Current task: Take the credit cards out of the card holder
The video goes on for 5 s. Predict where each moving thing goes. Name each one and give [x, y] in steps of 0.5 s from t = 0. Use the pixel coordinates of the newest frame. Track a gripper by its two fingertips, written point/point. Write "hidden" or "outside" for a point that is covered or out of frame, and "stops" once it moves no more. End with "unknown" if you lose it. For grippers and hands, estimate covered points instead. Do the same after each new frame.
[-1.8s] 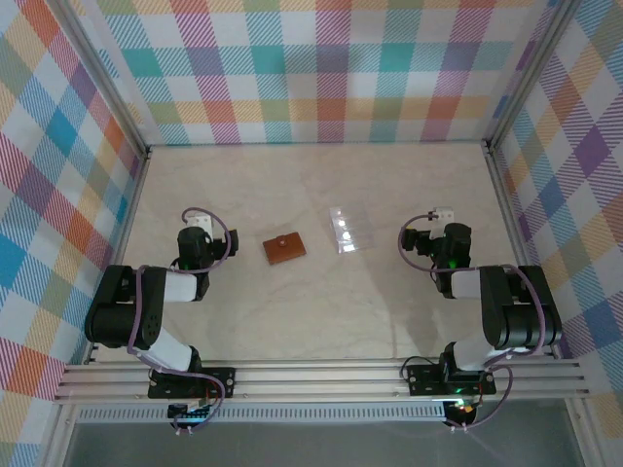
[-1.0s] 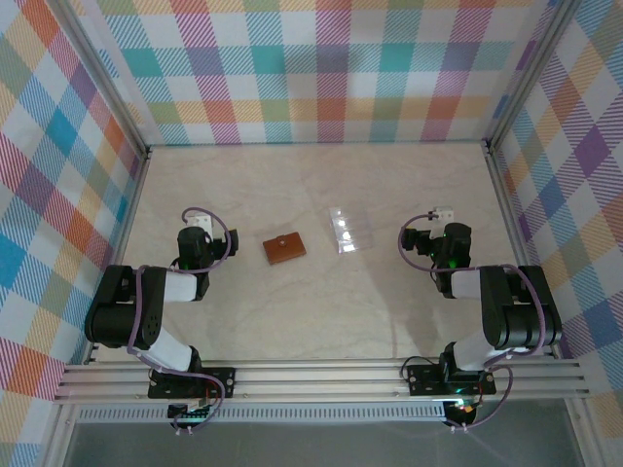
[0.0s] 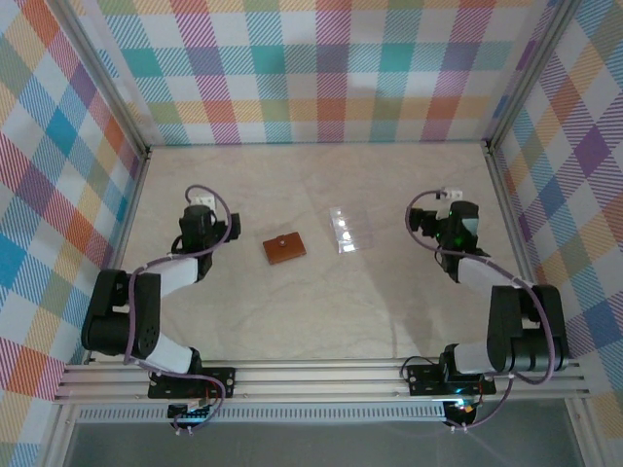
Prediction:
brown leather card holder: [284, 248] [284, 248] [286, 249] [288, 250] [291, 258] [296, 273] [293, 283] [291, 286] [292, 285] stops
clear acrylic card stand: [350, 229] [350, 229] [350, 229] [350, 229] [349, 229] [344, 229] [339, 227] stops
robot's left gripper: [204, 212]/[235, 224] [241, 210]/[271, 223] [279, 240]/[300, 250] [282, 240]/[301, 251] [286, 249]/[305, 260] [290, 266]/[309, 276] [289, 276]/[310, 284] [276, 281]/[300, 289] [277, 284]/[299, 293] [280, 275]/[300, 285] [289, 287]/[306, 294]
robot's right gripper: [418, 209]/[452, 210] [399, 208]/[422, 211] [373, 223]/[386, 223] [367, 219]/[377, 219] [367, 221]/[374, 221] [364, 222]/[368, 222] [359, 220]/[363, 221] [352, 221]/[360, 222] [354, 233]/[367, 235] [331, 280]/[345, 282] [320, 287]/[334, 291]

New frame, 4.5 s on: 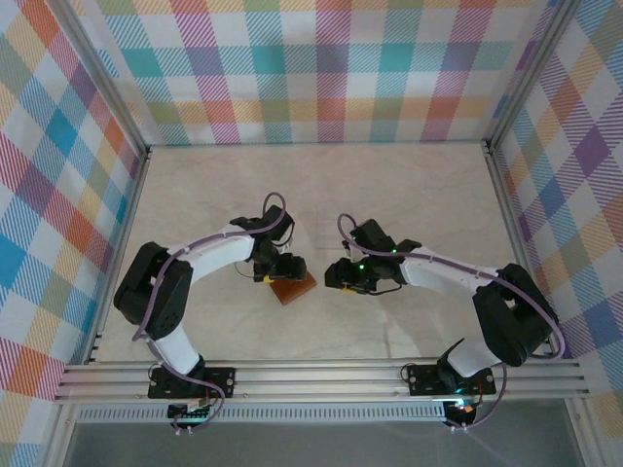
brown leather card holder: [292, 285] [296, 284] [300, 282] [303, 281] [303, 280] [302, 278] [302, 278] [302, 278] [304, 280] [312, 284] [320, 288]
robot's left gripper: [280, 275]/[300, 285] [289, 288]/[306, 294] [289, 288]/[306, 294] [292, 285]/[305, 290] [295, 285]/[305, 289] [297, 271]/[309, 276] [299, 275]/[308, 279] [298, 277]/[307, 281] [299, 278]/[301, 279] [290, 284]/[291, 284] [293, 289]/[293, 289]
robot's right gripper: [330, 280]/[344, 282] [320, 287]/[334, 291] [316, 283]/[328, 286] [312, 277]/[323, 280] [313, 277]/[317, 279] [313, 275]/[315, 276] [313, 275]/[315, 276] [314, 276]/[315, 277] [317, 275]/[317, 276] [323, 278]/[325, 279] [325, 275]/[343, 276]

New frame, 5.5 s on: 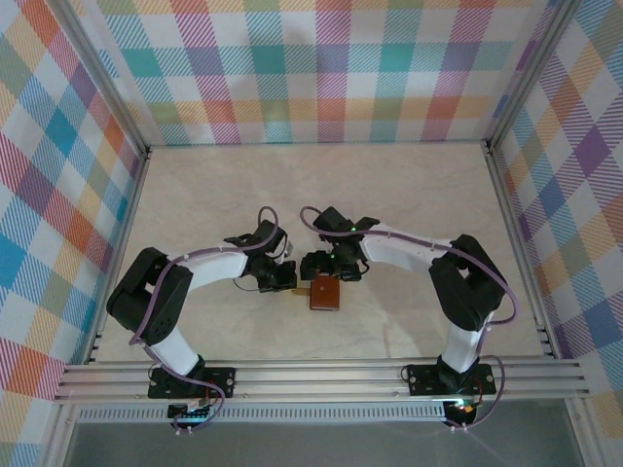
robot's left gripper: [297, 288]/[297, 288] [298, 288]/[299, 288] [298, 288]/[298, 288] [293, 287]/[293, 287] [282, 287]/[282, 287] [280, 288]/[282, 289] [281, 289]/[282, 290] [279, 288]/[283, 290] [286, 268]/[294, 271] [306, 285]/[310, 286] [311, 287]/[314, 289]
robot's right gripper: [310, 275]/[341, 273] [314, 284]/[345, 281] [319, 281]/[348, 278] [325, 275]/[349, 273] [331, 278]/[355, 276] [340, 284]/[365, 282] [343, 288]/[373, 284] [343, 286]/[373, 282] [340, 274]/[369, 271] [328, 269]/[340, 269] [330, 288]/[337, 288]

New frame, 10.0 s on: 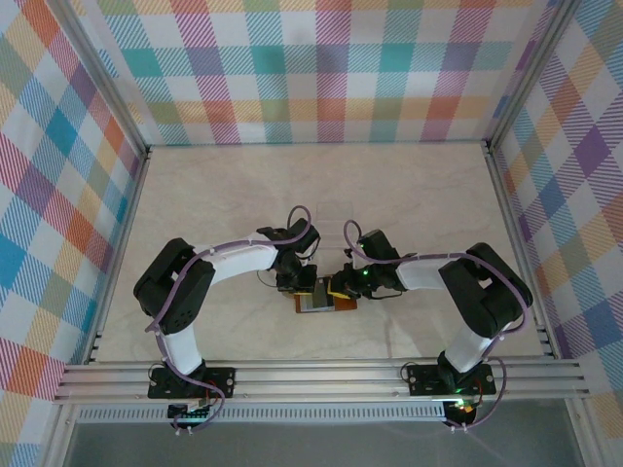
black credit card: [322, 291] [329, 289] [333, 276] [334, 253] [334, 229] [336, 227] [336, 229] [337, 232] stops
robot's left gripper: [311, 294]/[313, 295] [310, 294]/[313, 295] [310, 286]/[314, 289] [303, 287]/[308, 290] [295, 291]/[301, 294] stops
robot's right gripper: [330, 288]/[333, 289] [340, 284]/[340, 284] [344, 271]/[344, 271] [343, 246]/[344, 246] [343, 217]/[343, 216] [343, 221]/[343, 221] [344, 227]/[344, 227] [345, 228]/[345, 227] [348, 225]/[348, 225] [347, 227]/[347, 227] [346, 232]/[346, 224]

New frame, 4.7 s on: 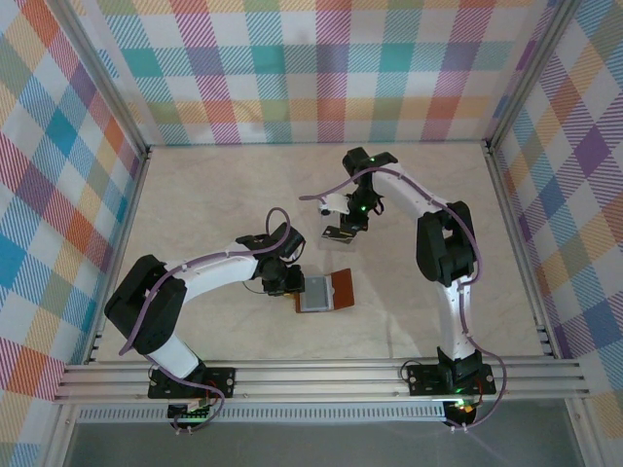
robot's right gripper: [346, 230]/[346, 228] [346, 231]/[345, 222] [343, 236]/[342, 219] [338, 237]/[337, 218] [338, 234]/[337, 216] [338, 233]/[337, 220] [338, 227]/[337, 221] [336, 221]/[336, 216] [336, 221]/[336, 214] [336, 222]/[335, 216] [331, 209]/[334, 198]

